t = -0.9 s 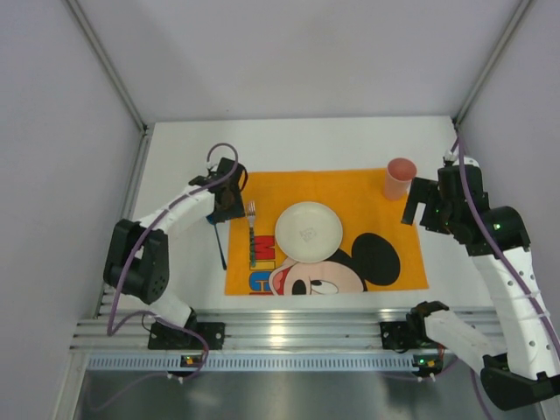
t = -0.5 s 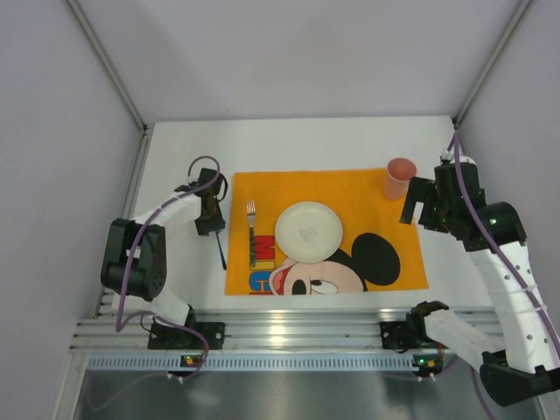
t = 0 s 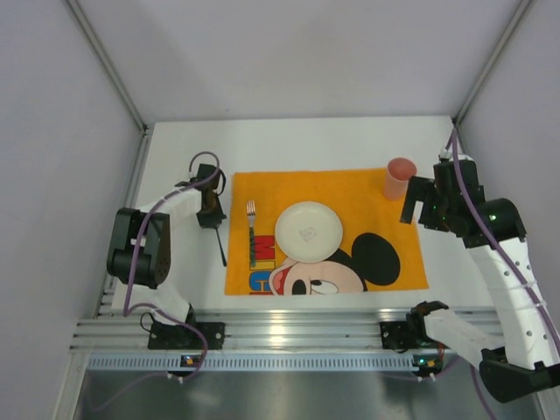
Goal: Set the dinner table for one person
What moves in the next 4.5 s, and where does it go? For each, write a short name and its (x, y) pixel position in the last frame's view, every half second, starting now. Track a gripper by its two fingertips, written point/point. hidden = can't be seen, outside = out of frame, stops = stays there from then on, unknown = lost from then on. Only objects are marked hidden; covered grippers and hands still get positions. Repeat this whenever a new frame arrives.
blue spoon: (219, 237) (239, 196) (297, 200) (322, 199) (339, 211) (362, 230) (368, 232) stops
robot's left gripper: (216, 227)/(216, 227) (236, 185)/(236, 185) (304, 188)/(304, 188) (321, 186)/(321, 186) (285, 205)/(313, 201) (245, 210)/(272, 205) (235, 221)/(261, 216) (235, 222)/(261, 216) (221, 216)/(254, 213) (192, 225)/(224, 218)
robot's right gripper: (407, 214)/(445, 220) (358, 209)/(386, 216) (318, 201)/(338, 208) (312, 219)/(313, 219) (337, 223)/(337, 223) (360, 249)/(360, 249) (366, 251)/(366, 251) (363, 245)/(391, 246) (376, 210)/(406, 214) (386, 251)/(412, 260)

